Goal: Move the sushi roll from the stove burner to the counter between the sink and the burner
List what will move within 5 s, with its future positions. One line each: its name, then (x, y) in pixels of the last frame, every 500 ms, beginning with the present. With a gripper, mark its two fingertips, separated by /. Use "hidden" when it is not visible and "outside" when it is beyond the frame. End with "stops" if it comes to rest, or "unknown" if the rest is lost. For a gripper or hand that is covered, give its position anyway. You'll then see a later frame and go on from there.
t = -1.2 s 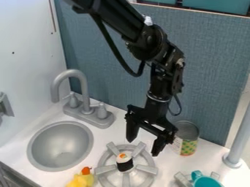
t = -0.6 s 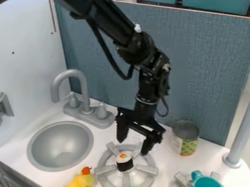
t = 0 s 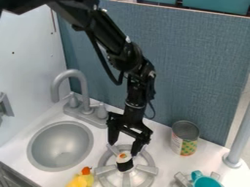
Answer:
toy sushi roll: (125, 162) (125, 162) (126, 162) (126, 163) (126, 163) (124, 160) (121, 149) (116, 131) (105, 127) (104, 132) (102, 138)
black robot gripper: (111, 145)/(133, 156) (107, 150)/(129, 160) (108, 155)/(130, 163) (109, 161)/(131, 168) (114, 164)/(129, 170) (114, 163)/(127, 167) (112, 152)/(124, 156) (107, 134)/(119, 137) (97, 131)/(109, 132) (95, 136)/(108, 137) (93, 142)/(107, 142)

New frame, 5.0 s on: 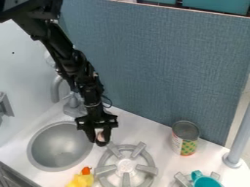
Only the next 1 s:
black robot gripper: (93, 142)/(107, 142) (80, 137)/(101, 138) (72, 137)/(97, 143)

